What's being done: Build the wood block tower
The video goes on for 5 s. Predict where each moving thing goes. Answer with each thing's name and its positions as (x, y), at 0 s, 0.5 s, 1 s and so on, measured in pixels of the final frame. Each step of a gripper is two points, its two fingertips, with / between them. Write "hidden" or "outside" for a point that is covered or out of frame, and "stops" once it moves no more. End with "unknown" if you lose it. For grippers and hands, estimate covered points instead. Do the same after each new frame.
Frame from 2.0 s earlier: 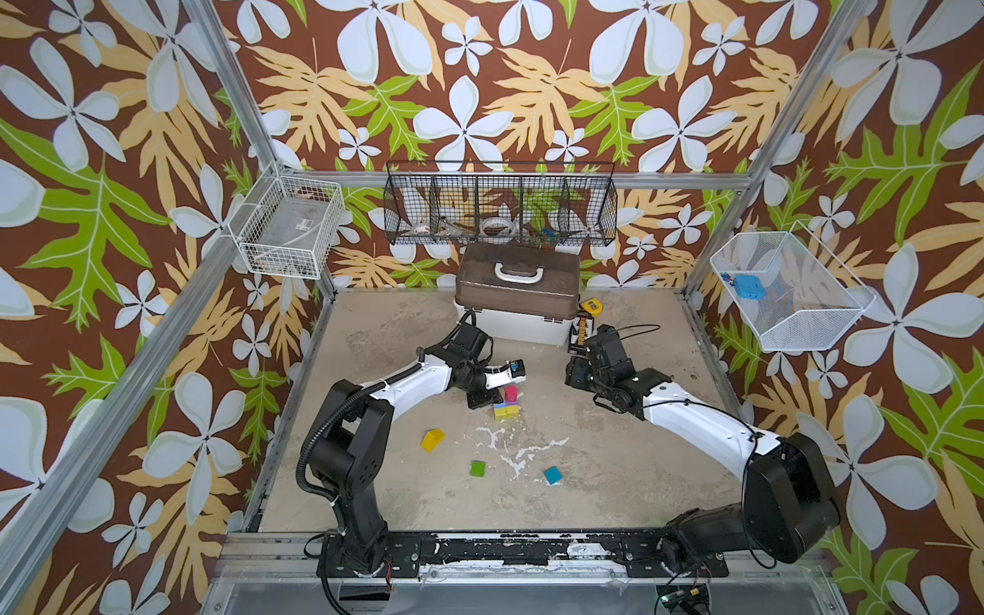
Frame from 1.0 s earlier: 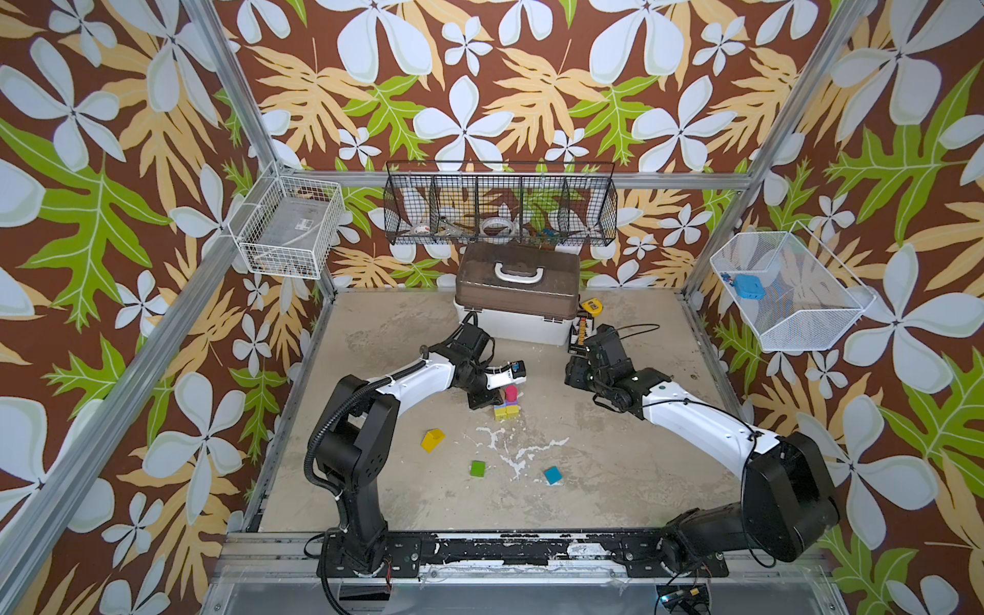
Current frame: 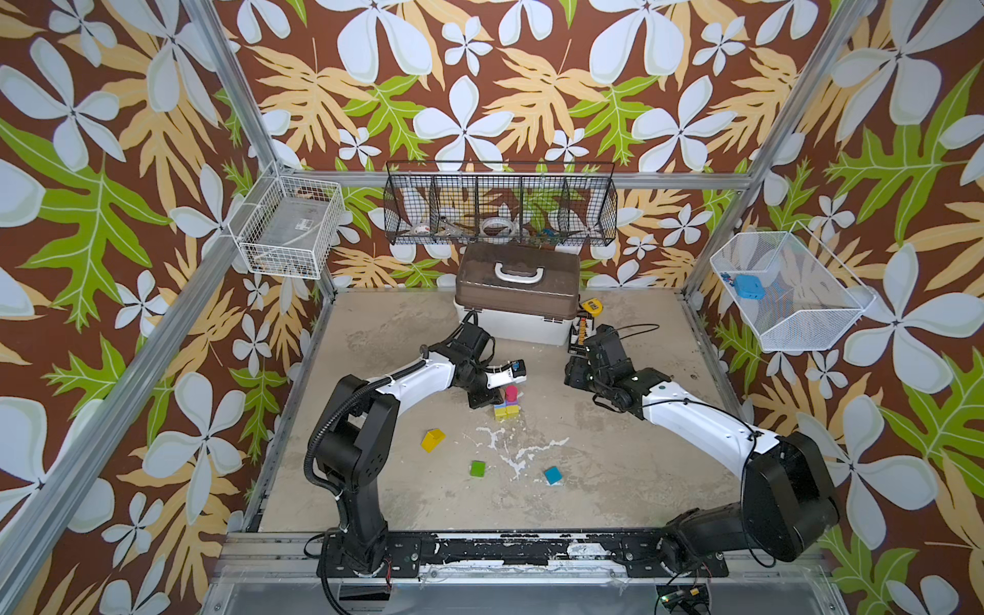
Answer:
robot's left gripper: (501, 391)/(503, 403) (499, 386)/(503, 411) (495, 366)/(504, 404) (444, 354)/(483, 361) (415, 386)/(451, 383) stops
robot's right gripper: (566, 368)/(590, 374) (566, 368)/(590, 374) (565, 369)/(589, 375) (559, 381)/(582, 386) (556, 459)/(580, 453) (556, 472)/(578, 463) (545, 483)/(567, 472) (547, 485)/(567, 476) (544, 479)/(561, 472) (546, 478)/(558, 473) (542, 452)/(553, 449)

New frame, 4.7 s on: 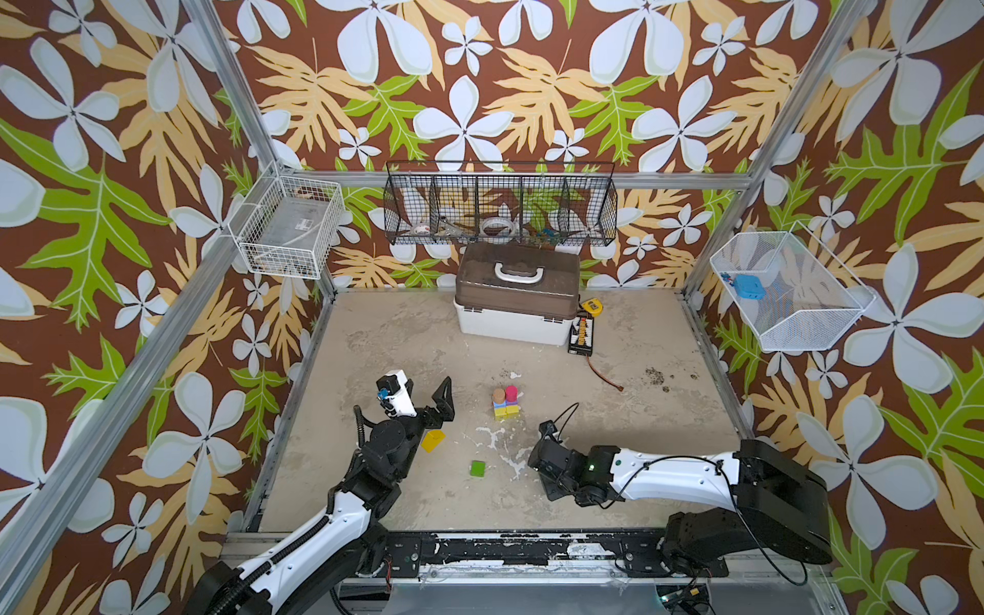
robot's right gripper: (548, 476)/(558, 472) (542, 419)/(552, 417) (511, 388)/(520, 386) stops

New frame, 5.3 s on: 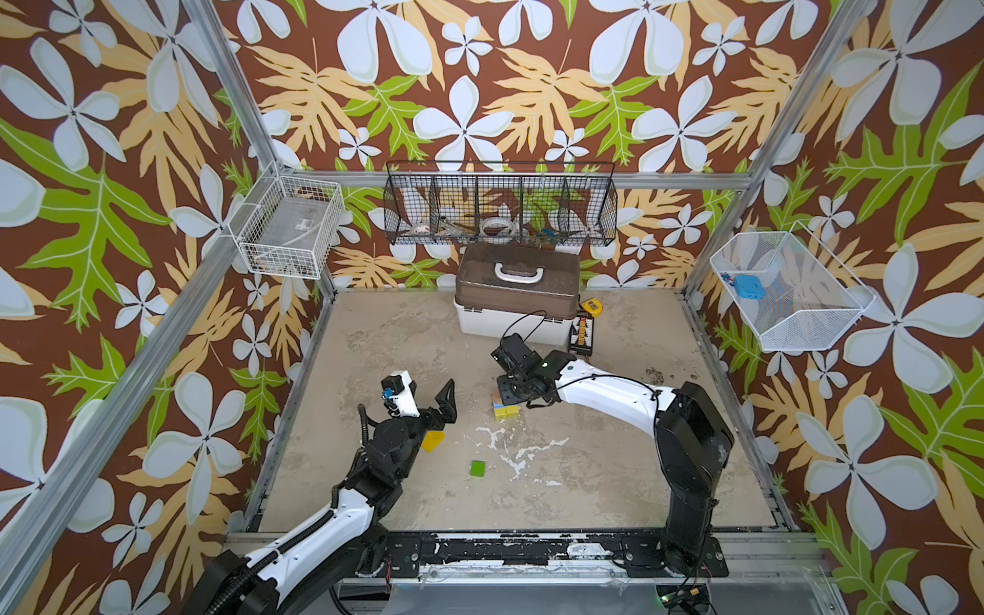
robot's left gripper: (415, 382)/(452, 381) (415, 382)/(452, 381) (415, 382)/(452, 381) (422, 381)/(458, 381) (456, 417)/(487, 422) (456, 471)/(486, 478) (461, 467)/(490, 476) (469, 467)/(493, 476) (475, 467)/(489, 473) (477, 467)/(489, 472) (494, 393)/(507, 397)
robot's right gripper: (505, 391)/(518, 388) (504, 392)/(517, 389) (503, 390)/(518, 386) (517, 378)/(534, 374) (562, 367)/(580, 368) (561, 367)/(579, 369) (559, 368)/(577, 369) (558, 368)/(575, 369) (556, 370)/(574, 371) (556, 370)/(574, 371) (568, 366)/(586, 368)

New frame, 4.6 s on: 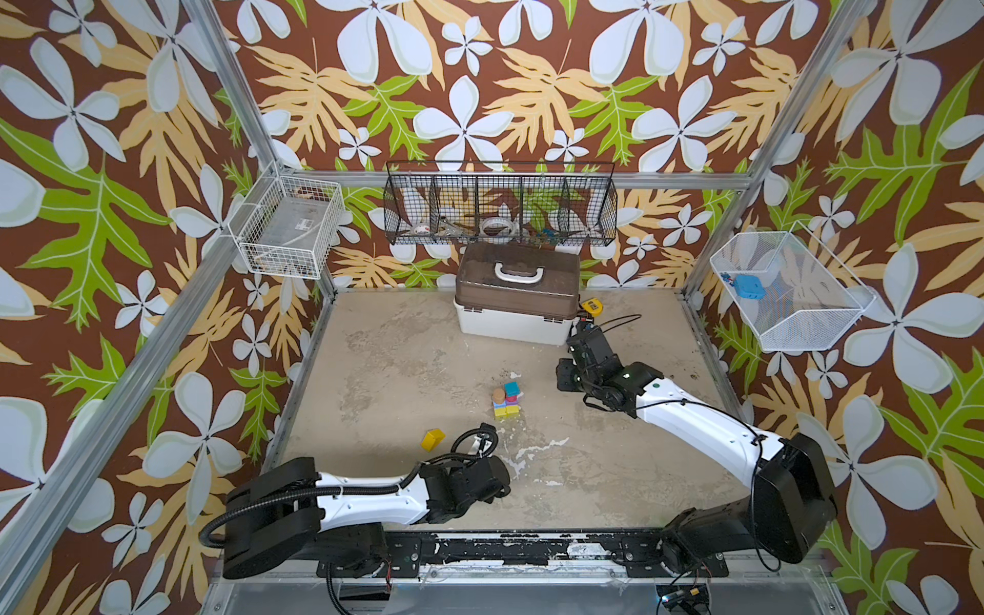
robot's left gripper: (480, 462)/(493, 467) (501, 369)/(515, 374) (502, 324)/(513, 333) (504, 355)/(510, 367) (504, 388)/(507, 401) (498, 393)/(500, 405) (500, 388)/(502, 399) (501, 385)/(504, 396) (501, 385)/(505, 396) (502, 385)/(505, 396) (498, 377)/(508, 407)
robot's right gripper: (557, 370)/(574, 371) (574, 364)/(593, 367) (587, 360)/(611, 365) stops

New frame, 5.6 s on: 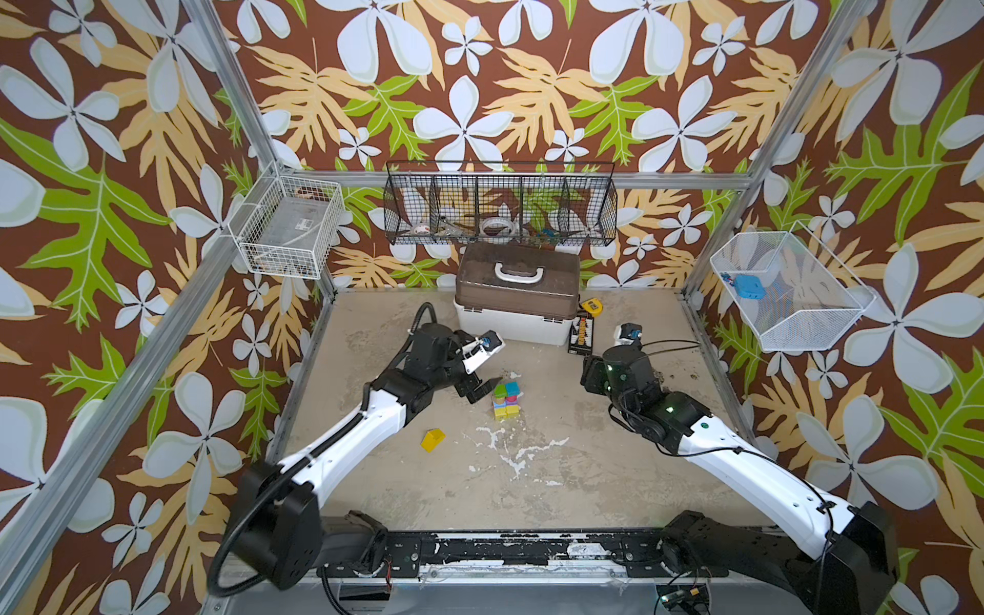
robot's left gripper: (480, 342)/(501, 379) (378, 376)/(414, 363) (372, 402)/(407, 385) (354, 408)/(385, 383) stops
robot's right gripper: (585, 359)/(610, 365) (578, 362)/(607, 367) (504, 395)/(533, 383) (431, 449)/(451, 430) (422, 433)/(442, 419) (435, 432)/(455, 419) (456, 447)/(475, 435) (458, 452)/(476, 439) (456, 444)/(475, 432) (481, 451)/(501, 438) (482, 455)/(506, 442)

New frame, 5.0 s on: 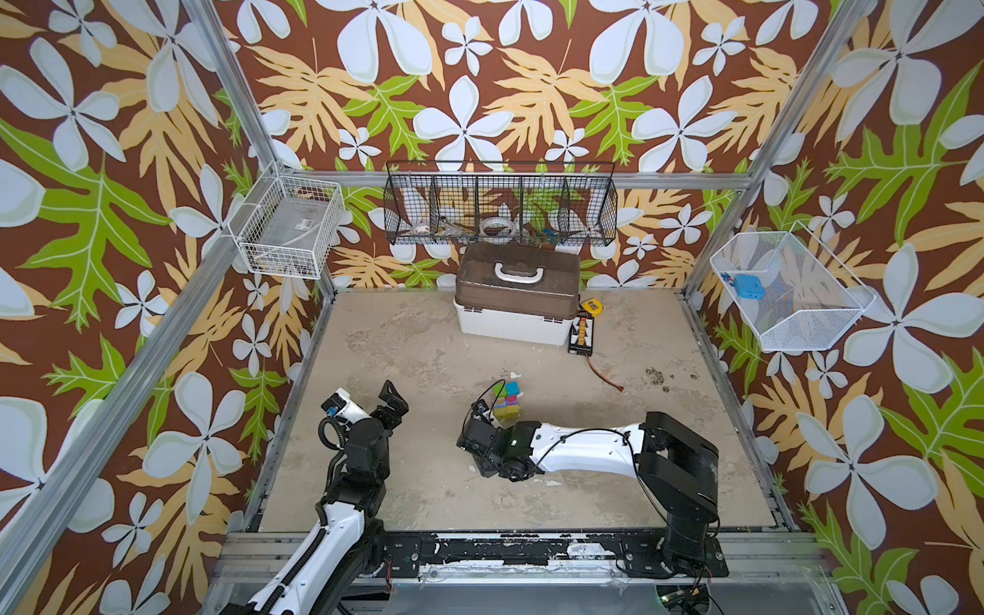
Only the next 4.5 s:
robot's left gripper: (359, 406)/(389, 383) (359, 406)/(389, 383) (359, 406)/(389, 382) (359, 406)/(389, 382) (359, 405)/(389, 382) (359, 405)/(389, 381) (362, 405)/(392, 382) (365, 403)/(394, 382) (365, 403)/(394, 382) (411, 393)/(434, 389)
robot's right gripper: (482, 455)/(506, 442) (465, 450)/(492, 442) (467, 437)/(489, 433) (473, 437)/(488, 434) (472, 440)/(489, 434) (473, 437)/(483, 433) (482, 415)/(491, 412) (519, 363)/(528, 356) (518, 405)/(520, 394) (515, 410)/(512, 399)

